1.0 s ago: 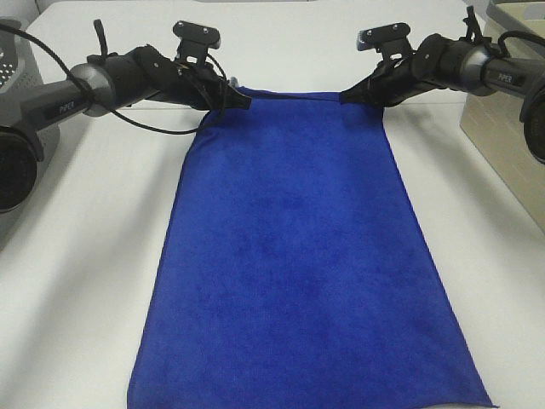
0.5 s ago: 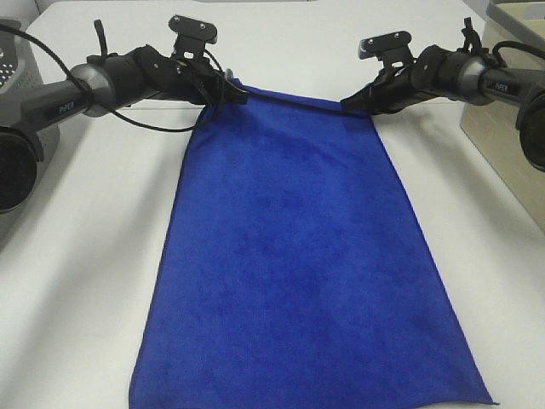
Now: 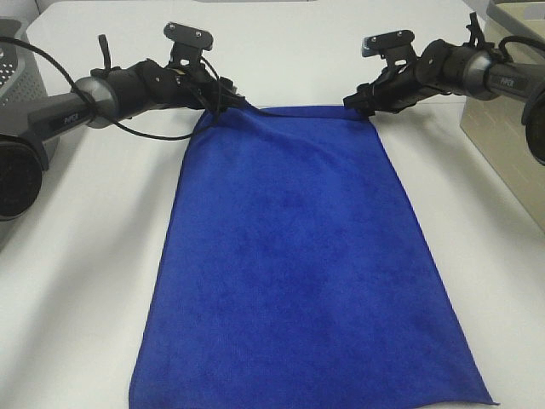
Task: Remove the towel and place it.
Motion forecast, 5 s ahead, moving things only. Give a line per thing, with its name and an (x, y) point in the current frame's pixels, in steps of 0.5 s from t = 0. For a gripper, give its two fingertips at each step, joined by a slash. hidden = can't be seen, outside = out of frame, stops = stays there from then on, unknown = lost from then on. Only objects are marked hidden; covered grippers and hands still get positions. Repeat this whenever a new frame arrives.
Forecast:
left gripper: (244, 106)/(236, 91) (229, 82)/(242, 73) (153, 66)/(193, 73) outside outside outside outside outside outside outside outside
right gripper: (345, 101)/(362, 115) (354, 53)/(362, 72) (373, 37)/(409, 38) outside outside outside outside outside outside outside outside

